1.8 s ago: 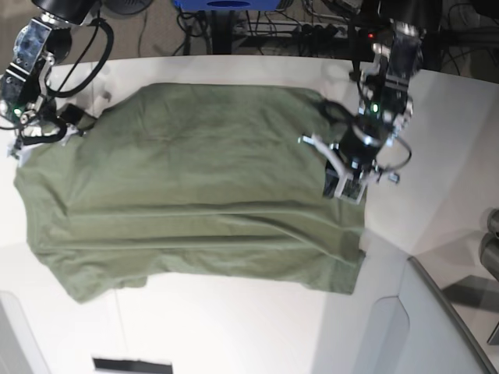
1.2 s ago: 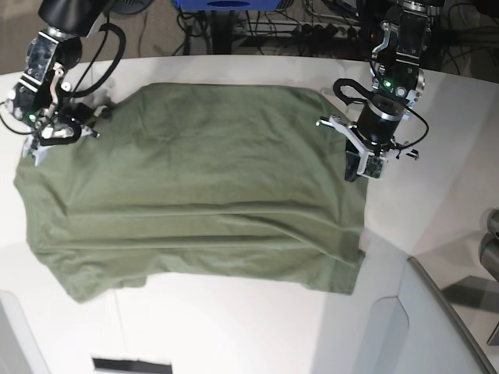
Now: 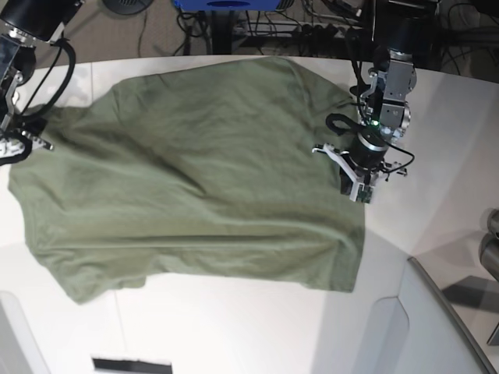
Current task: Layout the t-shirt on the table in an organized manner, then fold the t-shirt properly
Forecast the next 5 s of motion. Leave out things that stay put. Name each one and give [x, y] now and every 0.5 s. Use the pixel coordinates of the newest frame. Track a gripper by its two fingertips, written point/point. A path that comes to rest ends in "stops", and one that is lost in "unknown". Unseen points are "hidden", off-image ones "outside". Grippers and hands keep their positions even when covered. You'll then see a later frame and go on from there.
robot's left gripper: [347, 194]/[346, 194] [346, 191]/[346, 191] [347, 194]/[347, 194] [347, 194]/[347, 194] [347, 194]/[347, 194] [347, 195]/[347, 195] [350, 190]/[350, 189] [351, 185]/[351, 185] [356, 177]/[356, 177] [355, 180]/[355, 180] [355, 185]/[355, 185]
robot's right gripper: [38, 138]/[21, 127] [44, 118]/[44, 118] [39, 124]/[23, 113] [47, 111]/[31, 101] [37, 117]/[36, 117] [71, 226]/[70, 226] [79, 246]/[65, 243] [59, 183]/[47, 178] [60, 182]/[53, 179] [17, 152]/[16, 152] [11, 95]/[10, 95]

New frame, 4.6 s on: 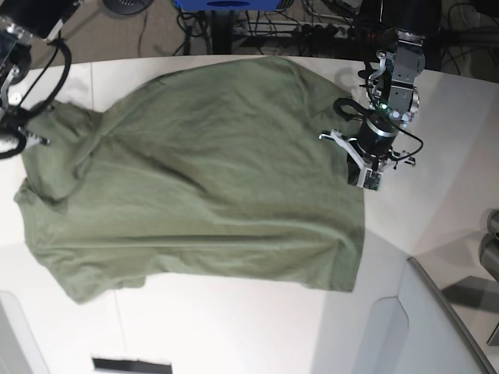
green t-shirt: [199, 178] [195, 176] [192, 174] [189, 174] [187, 180] [186, 185] [185, 189] stops
robot's left gripper: [354, 183]/[354, 183] [355, 184]/[355, 184] [355, 185]/[355, 185] [355, 186]/[355, 186] [345, 186]/[345, 186] [350, 208]/[350, 208] [337, 241]/[337, 241] [337, 285]/[337, 285] [315, 215]/[315, 214] [328, 196]/[306, 191] [336, 184]/[313, 176]
robot's right gripper: [24, 136]/[24, 135] [13, 88]/[12, 87] [26, 61]/[26, 61] [33, 86]/[14, 79] [29, 150]/[29, 150] [41, 171]/[41, 171] [48, 201]/[48, 201] [35, 218]/[35, 218] [19, 180]/[19, 180] [43, 138]/[43, 138] [45, 132]/[45, 132]

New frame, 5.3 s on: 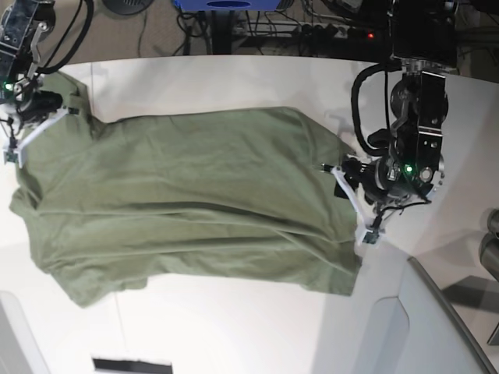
robot's left gripper: [363, 194]/[340, 188] [340, 167]/[319, 159] [331, 164]/[310, 157] [316, 164]/[314, 164] [318, 171]/[316, 170] [324, 161]/[320, 159] [328, 163]/[312, 156] [329, 155]/[312, 148] [319, 144]/[319, 144] [319, 145]/[318, 145] [334, 133]/[334, 133]
robot's right gripper: [46, 131]/[46, 131] [51, 128]/[51, 128] [51, 126]/[51, 126] [51, 126]/[51, 126] [51, 126]/[51, 126] [94, 128]/[94, 128] [95, 127]/[95, 127] [96, 122]/[95, 122] stops

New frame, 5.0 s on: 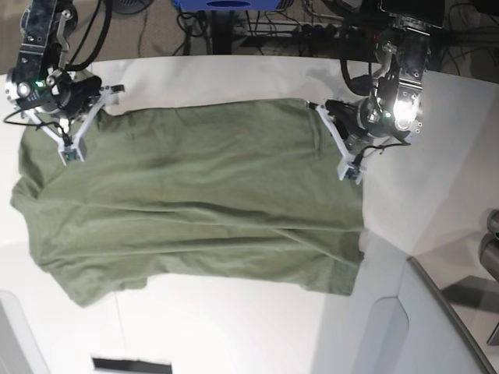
green t-shirt: [189, 189] [189, 189] [189, 189] [189, 189] [189, 189] [189, 189] [189, 189] [189, 187] [191, 181] [193, 175] [195, 178]
robot's left gripper: [334, 133]/[334, 133] [337, 149]/[314, 144] [331, 144]/[317, 142] [325, 146]/[312, 144] [314, 146]/[301, 144] [317, 148]/[303, 145] [314, 144]/[309, 143] [323, 141]/[322, 140] [334, 101]/[333, 100] [348, 80]/[344, 78] [367, 88]/[362, 87]
robot's right gripper: [96, 122]/[96, 122] [96, 122]/[96, 122] [96, 122]/[96, 122] [96, 122]/[96, 122] [99, 114]/[99, 115] [99, 115]/[99, 115] [99, 115]/[99, 115] [99, 115]/[99, 115] [128, 116]/[127, 116] [161, 134]/[161, 134] [172, 150]/[172, 150]

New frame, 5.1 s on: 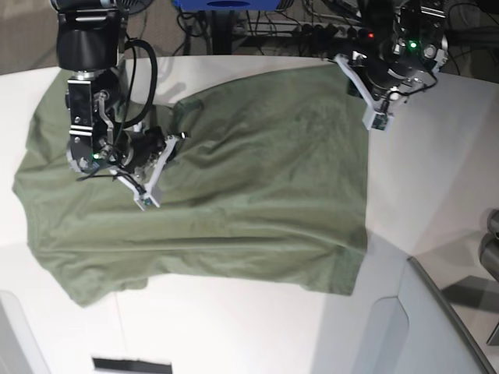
green t-shirt: [195, 178] [193, 174] [194, 173] [195, 173] [194, 179] [192, 189] [190, 196] stops
robot's left gripper: [357, 95]/[352, 94] [349, 115]/[344, 114] [360, 122]/[355, 121] [362, 120]/[357, 118] [368, 169]/[363, 168] [370, 194]/[365, 195] [358, 232]/[353, 233] [368, 239]/[364, 239] [416, 165]/[412, 167] [424, 144]/[419, 148] [418, 118]/[389, 135]
robot's right gripper: [171, 151]/[171, 151] [151, 130]/[151, 130] [95, 114]/[95, 114] [62, 123]/[61, 123] [55, 177]/[55, 177] [67, 202]/[67, 202] [59, 237]/[59, 237] [15, 232]/[15, 232] [33, 159]/[33, 159] [23, 143]/[11, 137] [46, 143]/[14, 128]

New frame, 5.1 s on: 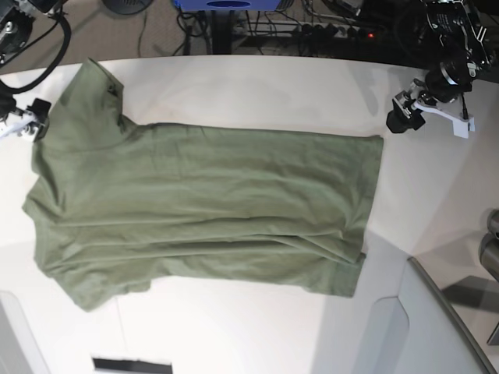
green t-shirt: [192, 197] [192, 197] [192, 197] [192, 197] [193, 196] [193, 196] [193, 194] [196, 188] [202, 179] [203, 175] [203, 174]
robot's left gripper: [421, 114]/[394, 132] [398, 133]/[375, 154] [370, 148]/[357, 159] [363, 147]/[362, 147] [365, 146]/[364, 147] [367, 146]/[366, 146] [367, 146]/[366, 147] [378, 138]/[378, 138] [387, 124]/[386, 124] [385, 108]/[384, 108] [383, 102]/[382, 102]
robot's right gripper: [45, 142]/[12, 128] [47, 142]/[14, 128] [42, 140]/[9, 127] [55, 140]/[27, 123] [49, 158]/[26, 140] [51, 157]/[36, 145] [51, 141]/[50, 140] [42, 129]/[42, 128] [42, 117]/[42, 117] [43, 111]/[43, 110] [35, 112]/[34, 112]

